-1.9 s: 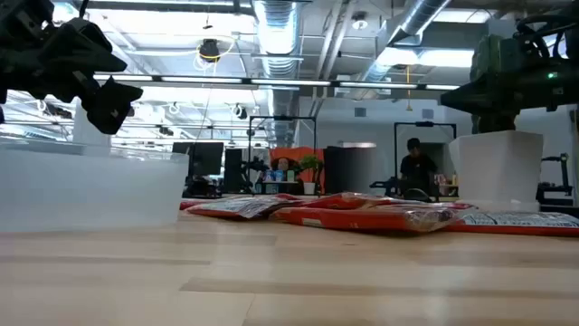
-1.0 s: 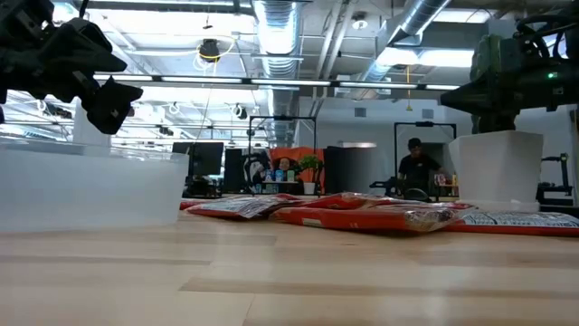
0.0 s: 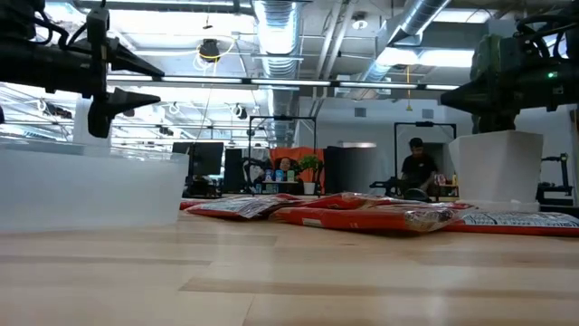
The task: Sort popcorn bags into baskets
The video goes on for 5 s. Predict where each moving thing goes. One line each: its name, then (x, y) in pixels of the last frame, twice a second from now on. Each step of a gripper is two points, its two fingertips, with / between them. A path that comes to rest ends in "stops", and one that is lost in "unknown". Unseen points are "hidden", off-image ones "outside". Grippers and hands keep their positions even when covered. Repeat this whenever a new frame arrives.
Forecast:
robot's left gripper: (161, 95)/(163, 74) (161, 94)/(163, 71) (181, 76)/(190, 57) (215, 143)/(221, 144) (220, 189)/(219, 191) (212, 210)/(211, 211) (208, 177)/(208, 177) (214, 149)/(216, 149) (209, 185)/(216, 187) (197, 214)/(203, 214) (202, 207)/(202, 207)
robot's right gripper: (444, 93)/(445, 97) (447, 70)/(447, 78) (448, 66)/(447, 73) (446, 70)/(445, 82) (446, 68)/(444, 84) (446, 68)/(444, 83) (446, 69)/(444, 83) (445, 73)/(444, 88) (444, 76)/(444, 97) stops

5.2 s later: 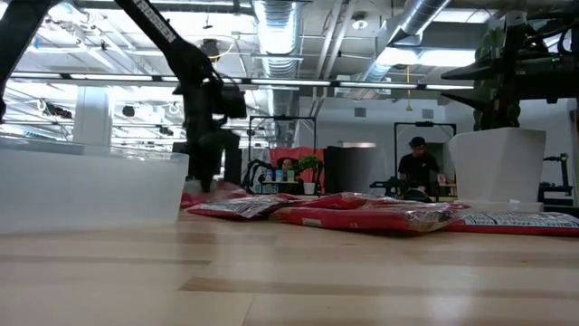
red popcorn bag: (207, 194) (212, 158) (154, 78) (136, 114) (118, 150) (100, 187) (91, 196) (82, 206) (77, 212) stops
robot's left gripper: (207, 188)/(207, 188) (209, 135)/(209, 135) (152, 61)/(152, 61) (81, 101)/(81, 101) (48, 139)/(48, 139) (41, 128)/(41, 128) (89, 103)/(89, 103) (31, 144)/(20, 130) (99, 157)/(50, 144) (190, 116)/(200, 99) (217, 175)/(227, 168)

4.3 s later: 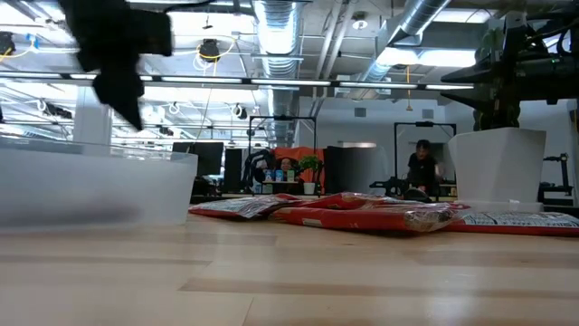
red popcorn bag: (244, 206) (244, 207) (244, 207) (246, 204) (250, 194) (254, 185) (244, 176) (203, 173) (161, 170) (139, 171) (137, 172)
robot's left gripper: (149, 128)/(145, 111) (202, 157)/(215, 145) (263, 163)/(251, 163) (259, 211)/(232, 217) (235, 224)/(234, 224) (243, 185)/(243, 185) (260, 149)/(260, 149) (252, 103)/(252, 103) (181, 33)/(181, 33) (143, 32)/(143, 31) (146, 112)/(144, 113)

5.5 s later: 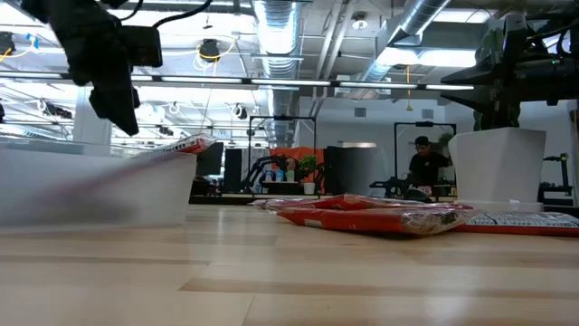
red popcorn bag: (137, 172) (137, 172) (135, 172) (122, 170) (112, 182) (101, 193) (95, 200) stops
red popcorn bag: (315, 206) (315, 206) (315, 206) (315, 206) (315, 206) (315, 206) (315, 206) (315, 206) (312, 203) (301, 185) (289, 167)
red popcorn bag: (371, 220) (371, 220) (371, 220) (371, 220) (371, 220) (371, 220) (371, 220) (371, 220) (370, 220) (363, 222) (357, 223)
robot's left gripper: (139, 133)/(132, 117) (136, 159)/(121, 147) (129, 179)/(111, 165) (111, 155)/(110, 154) (66, 136)/(66, 136) (56, 147)/(61, 122) (232, 82)/(243, 50) (271, 183)/(287, 171) (282, 214)/(300, 203) (286, 221)/(287, 221) (281, 155)/(281, 155)

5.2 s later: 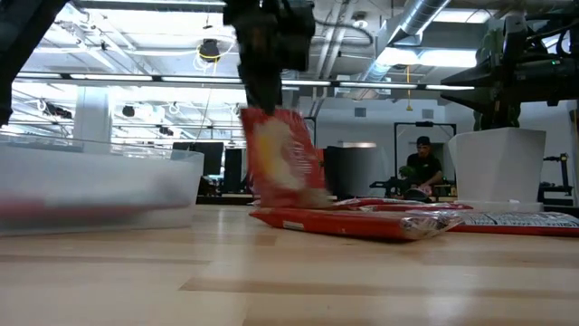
red popcorn bag: (284, 160) (267, 187) (253, 209) (253, 209) (255, 209) (262, 209) (272, 193) (240, 113) (99, 118) (60, 163) (60, 173)
robot's left gripper: (271, 113)/(271, 113) (255, 92)/(255, 92) (251, 123)/(249, 111) (228, 190)/(240, 182) (223, 217)/(237, 211) (234, 222)/(235, 222) (263, 184)/(263, 184) (234, 98)/(234, 98) (108, 98)/(108, 98) (68, 133)/(68, 133) (79, 141)/(78, 137)

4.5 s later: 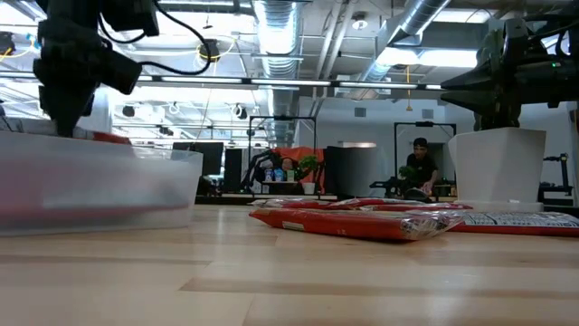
red popcorn bag: (60, 163) (60, 173) (61, 184) (61, 190) stops
red popcorn bag: (297, 205) (297, 205) (297, 205) (297, 205) (297, 205) (297, 204) (293, 204) (286, 205) (286, 205) (286, 204) (281, 194)
robot's left gripper: (68, 133)/(68, 133) (79, 141)/(78, 137) (186, 103)/(196, 89) (284, 144)/(287, 146) (285, 183)/(292, 181) (280, 207)/(285, 206) (278, 203)/(278, 203) (270, 120)/(270, 120) (274, 164)/(281, 160) (260, 211)/(273, 207) (252, 208)/(253, 208)

